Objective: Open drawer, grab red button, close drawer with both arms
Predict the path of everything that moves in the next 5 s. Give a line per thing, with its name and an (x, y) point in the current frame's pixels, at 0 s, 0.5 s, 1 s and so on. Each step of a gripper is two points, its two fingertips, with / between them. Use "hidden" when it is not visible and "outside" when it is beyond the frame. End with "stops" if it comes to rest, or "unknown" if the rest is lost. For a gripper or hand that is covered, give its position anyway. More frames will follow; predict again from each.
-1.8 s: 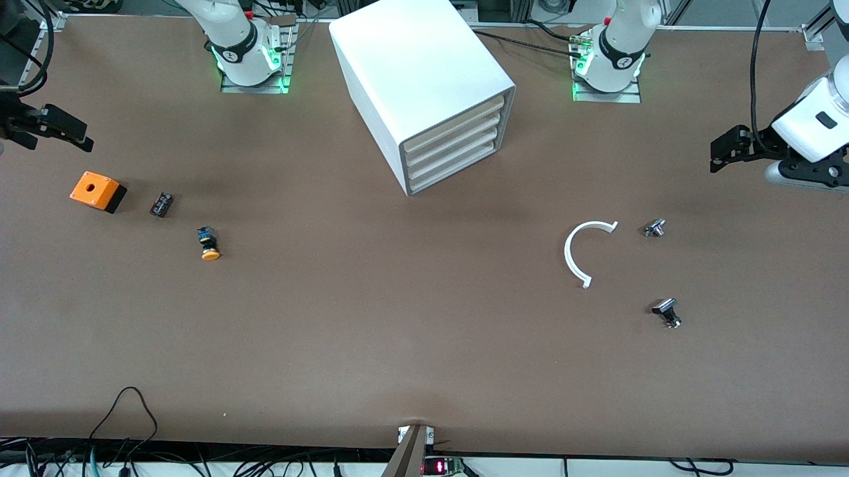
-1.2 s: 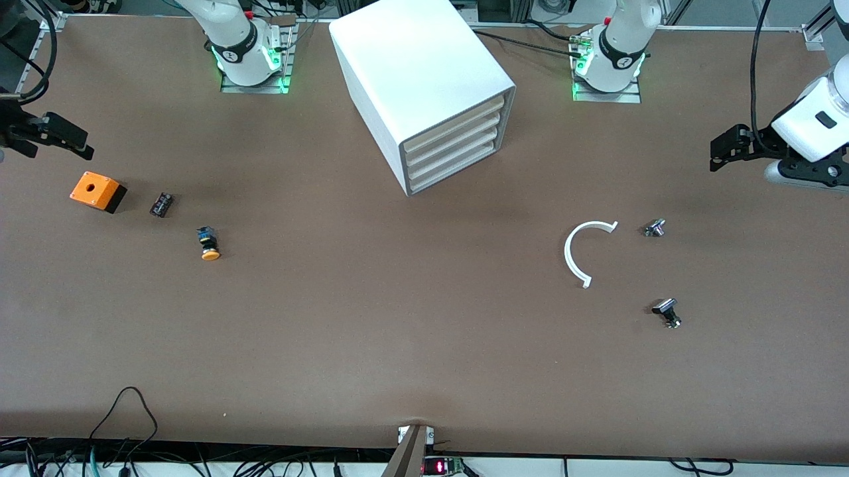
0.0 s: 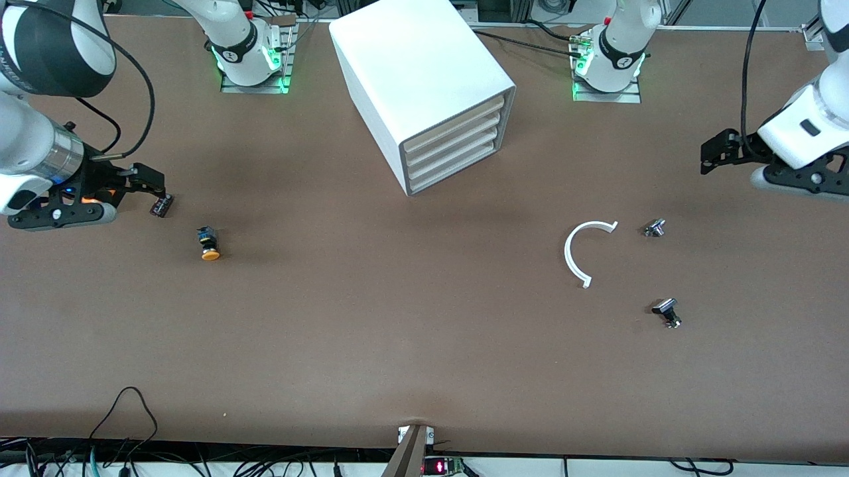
white drawer: (434, 97) (434, 97) (434, 97) (434, 97) (434, 97) (434, 97) (450, 122) (475, 162) (481, 174) stops
robot's left gripper: (704, 169)/(759, 178) (676, 191)/(722, 199) (603, 181)/(633, 188) (521, 159)/(542, 168) (473, 133)/(492, 145) (466, 124)/(477, 131) (466, 128)/(472, 132) (521, 192)/(524, 194) (526, 206)/(536, 209) (590, 243)/(611, 249) (654, 231)/(690, 246)
robot's right gripper: (111, 199)/(160, 194) (136, 207)/(183, 200) (162, 226)/(205, 214) (192, 237)/(232, 216) (224, 247)/(259, 217) (274, 255)/(305, 222) (293, 255)/(320, 220) (317, 257)/(342, 220) (350, 247)/(372, 208) (351, 247)/(373, 208) (415, 222)/(427, 181)

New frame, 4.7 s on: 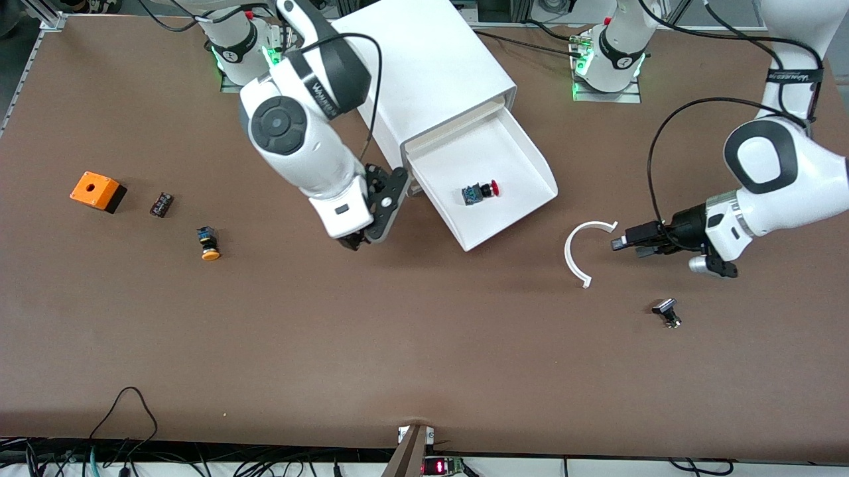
red push button: (480, 192) (480, 192) (480, 192) (480, 192) (480, 192) (480, 192) (482, 192) (483, 192) (452, 201) (389, 222) (314, 249)
robot's left gripper: (614, 247)/(636, 254) (681, 219)/(724, 236) (747, 193)/(801, 207) (730, 190)/(784, 196) (729, 188)/(783, 193) (730, 187)/(785, 192) (732, 186)/(786, 190) (730, 188)/(784, 192) (705, 190)/(754, 198) (640, 221)/(681, 225) (574, 243)/(609, 232)
robot's right gripper: (366, 240)/(385, 201) (434, 217)/(443, 176) (471, 213)/(474, 176) (474, 210)/(471, 175) (472, 213)/(468, 179) (473, 210)/(469, 179) (472, 207)/(470, 192) (478, 201)/(476, 186) (446, 205)/(449, 188) (353, 251)/(362, 235) (290, 260)/(305, 250)

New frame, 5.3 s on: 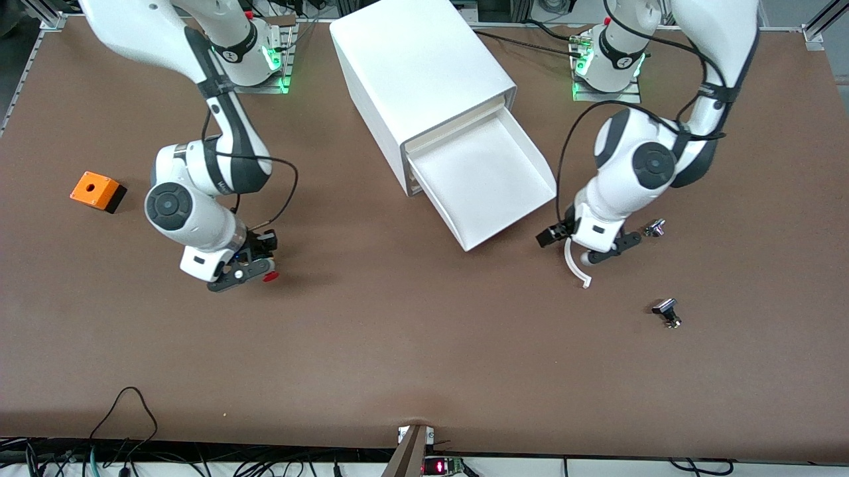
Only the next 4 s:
white drawer: (480, 176) (461, 142) (441, 108) (436, 100) stops
red push button: (267, 265) (261, 257) (255, 248) stops
robot's left gripper: (542, 243)/(572, 229) (509, 222)/(539, 209) (469, 177)/(502, 170) (459, 152)/(493, 148) (473, 178)/(507, 171) (543, 247)/(577, 238) (657, 234)/(702, 243) (716, 173)/(770, 186) (712, 169)/(765, 182)
robot's right gripper: (252, 259)/(268, 253) (252, 238)/(267, 236) (224, 241)/(254, 239) (203, 242)/(242, 242) (174, 245)/(217, 246) (81, 226)/(130, 233) (47, 200)/(97, 208) (39, 186)/(92, 189) (53, 167)/(104, 168)

